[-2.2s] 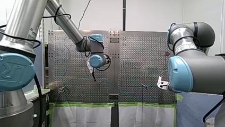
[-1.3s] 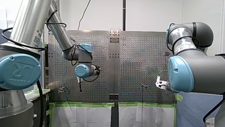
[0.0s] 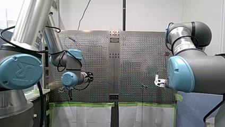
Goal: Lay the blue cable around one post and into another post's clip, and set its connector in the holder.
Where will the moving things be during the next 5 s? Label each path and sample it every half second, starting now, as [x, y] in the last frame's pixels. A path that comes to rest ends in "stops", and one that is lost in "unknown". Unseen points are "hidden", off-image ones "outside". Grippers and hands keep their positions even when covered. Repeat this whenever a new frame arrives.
blue cable with connector: [107, 83] [108, 83] [110, 80] [111, 77] [112, 75] [111, 86] [111, 96] [111, 98] stops
robot's right gripper: [161, 82] [158, 76] [155, 70] [154, 63] [154, 58] [156, 53] [160, 53] [164, 48] [168, 52] [171, 52] [170, 54]

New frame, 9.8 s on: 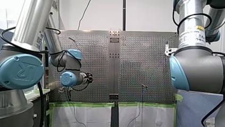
robot's left gripper: [92, 78] [91, 78] [91, 78] [96, 77] [105, 83] [115, 91] [120, 96] [120, 101] [124, 107] [124, 115] [130, 123]

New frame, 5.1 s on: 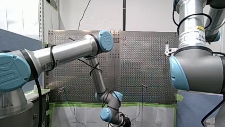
robot's left gripper: [130, 124] outside outside [135, 119] [134, 109] [138, 104] [131, 104] [126, 112] [140, 108] [140, 107] [143, 101]

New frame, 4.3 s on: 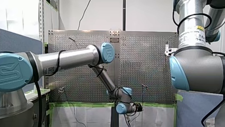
robot's left gripper: [142, 108] [141, 104] [141, 101] [136, 109] [138, 109] [141, 108] [140, 107] [141, 106] [141, 105] stops

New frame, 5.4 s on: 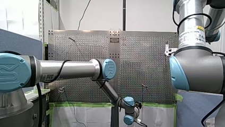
blue cable with connector: [112, 98] [111, 97] [111, 96] [110, 94] [110, 91] [109, 88] [108, 85] [107, 83] [107, 80] [105, 79] [104, 79]
robot's left gripper: [140, 104] [139, 99] [129, 93] [123, 87] [125, 79] [121, 72] [113, 64] [111, 59] [104, 56] [101, 55] [99, 56]

